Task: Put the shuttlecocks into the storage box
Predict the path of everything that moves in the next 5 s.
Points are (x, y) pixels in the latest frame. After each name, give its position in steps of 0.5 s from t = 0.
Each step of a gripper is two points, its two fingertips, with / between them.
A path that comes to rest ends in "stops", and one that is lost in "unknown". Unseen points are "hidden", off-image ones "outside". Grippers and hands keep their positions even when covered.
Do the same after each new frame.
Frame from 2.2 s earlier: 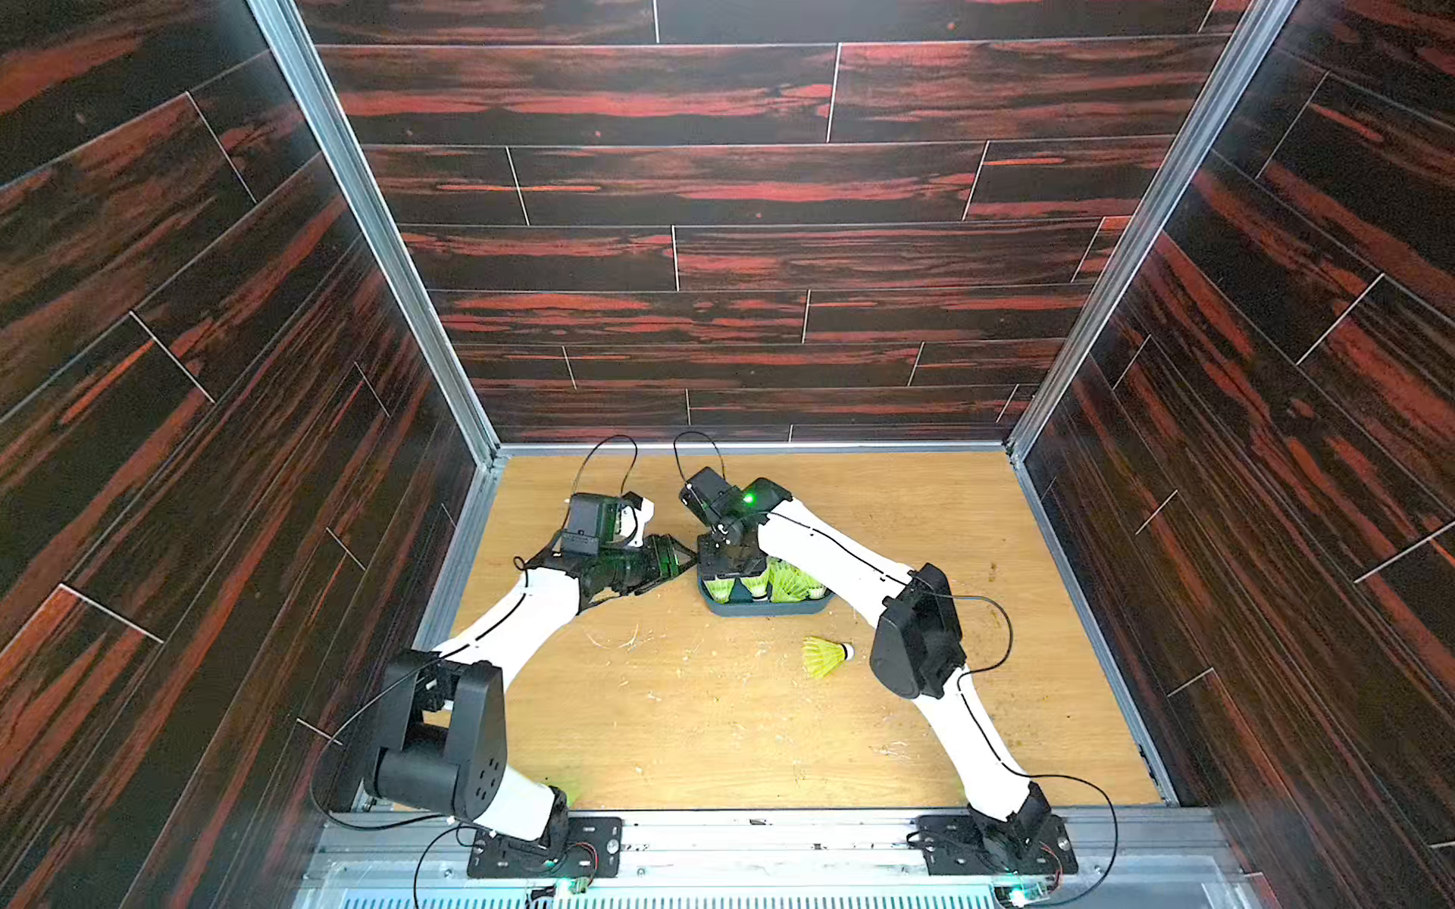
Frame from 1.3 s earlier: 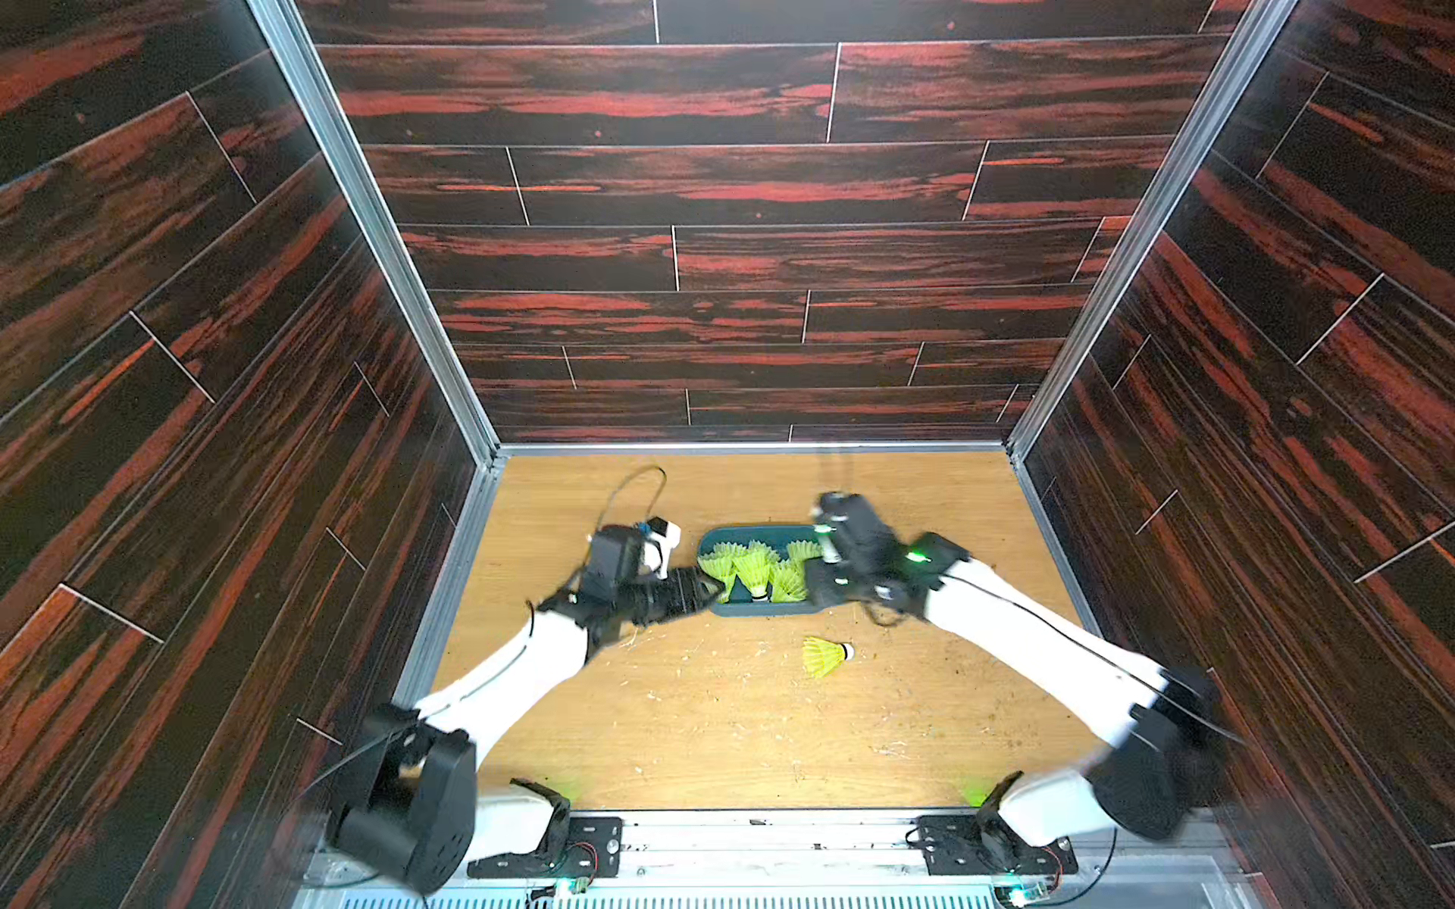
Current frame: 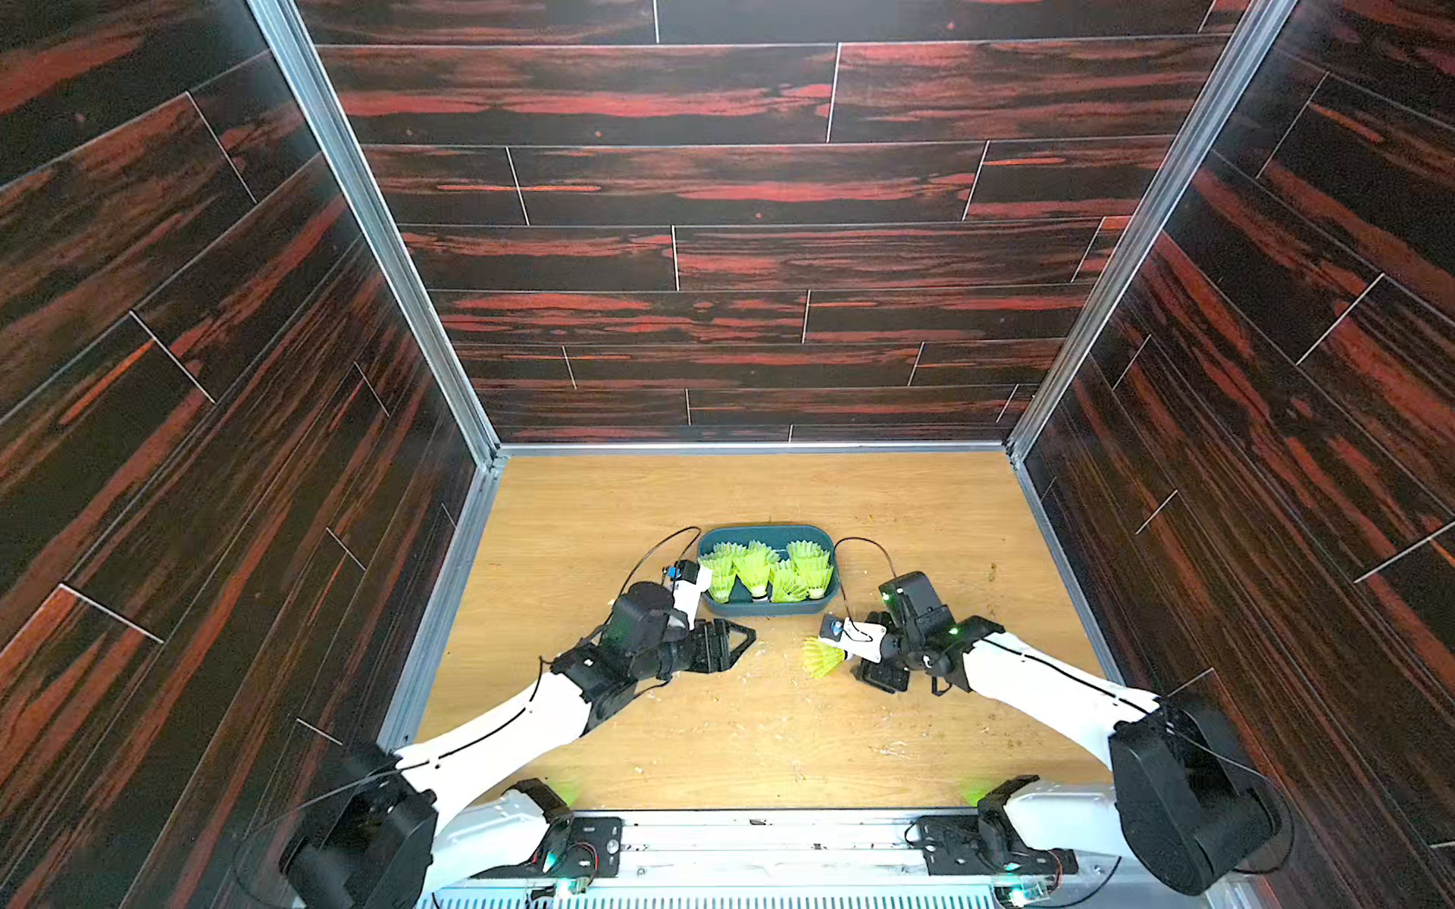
yellow-green shuttlecock: (825, 657) (825, 657) (825, 657) (824, 655) (823, 653) (811, 653) (793, 637) (789, 590) (793, 570) (784, 566) (771, 568)
robot's left gripper: (729, 634)/(754, 635) (722, 637)/(747, 637) (722, 636)/(747, 635) (723, 635)/(748, 634) (724, 652)/(747, 646) (725, 650)/(748, 644) (716, 621)/(741, 618) (724, 593)/(752, 592) (735, 590)/(763, 588) stops
robot's right gripper: (854, 667)/(863, 632) (850, 669)/(856, 637) (844, 659)/(849, 630) (841, 660)/(845, 639) (840, 654)/(842, 640) (823, 663)/(825, 648) (800, 653)/(805, 640) (801, 584)/(810, 577) (796, 580)/(807, 579) (786, 571)/(797, 571) (771, 579)/(790, 578)

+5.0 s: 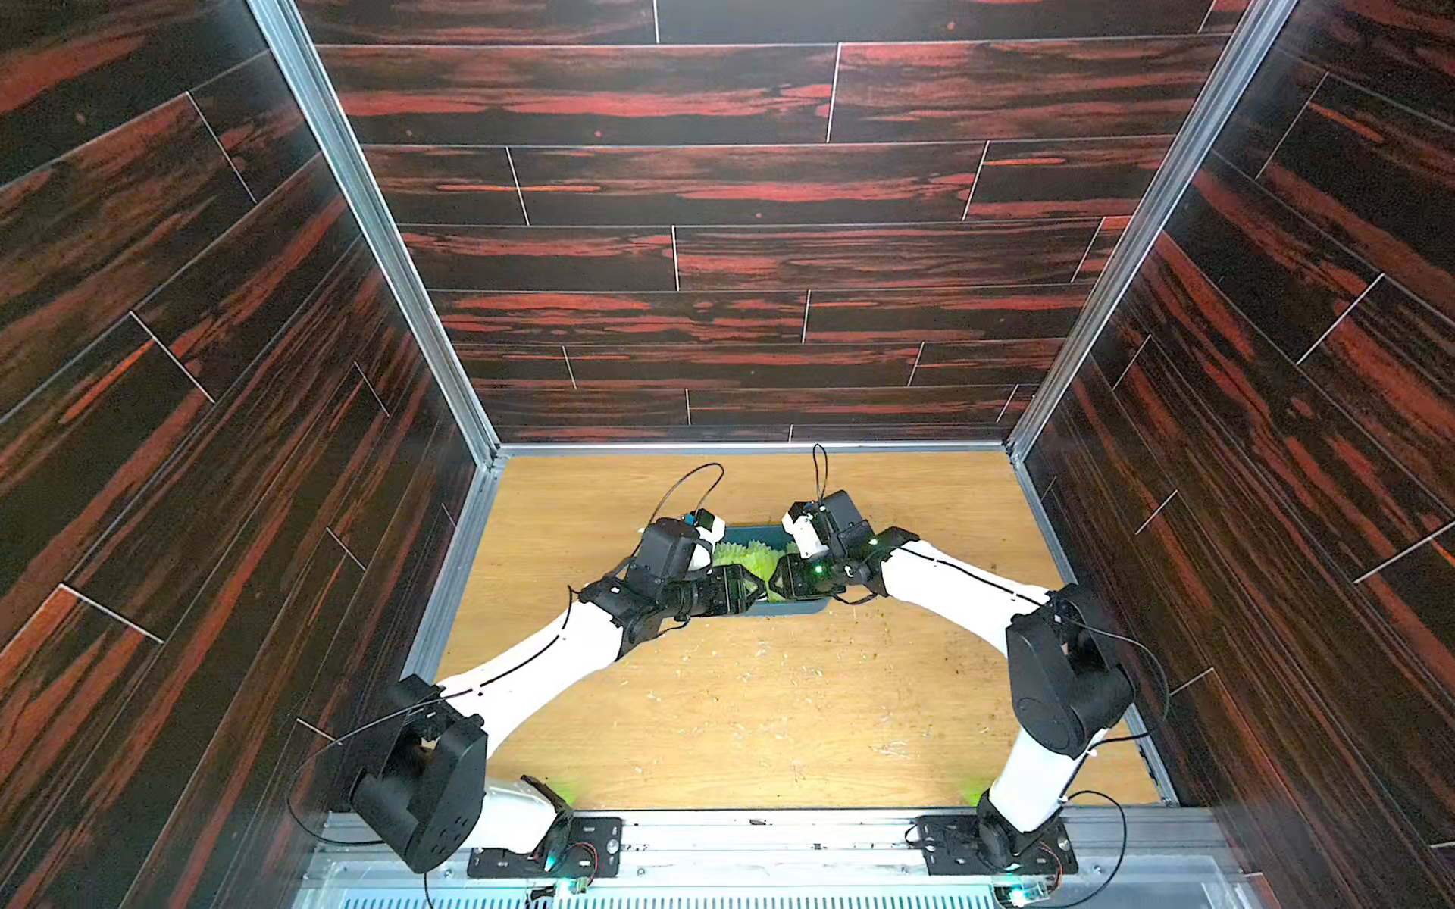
robot's left gripper: (735, 589)/(763, 586) (734, 589)/(762, 585) (734, 589)/(762, 584) (734, 588)/(762, 583) (727, 589)/(755, 583) (677, 588)/(725, 574) (570, 572)/(631, 553) (520, 595)/(578, 575) (514, 574)/(569, 559) (523, 597)/(576, 582) (518, 578)/(572, 562)
robot's right gripper: (771, 579)/(790, 578) (774, 578)/(797, 576) (774, 576)/(799, 573) (780, 572)/(808, 569) (785, 538)/(837, 534) (811, 554)/(863, 547) (925, 517)/(990, 532) (956, 577)/(1017, 596) (947, 560)/(1007, 575) stops

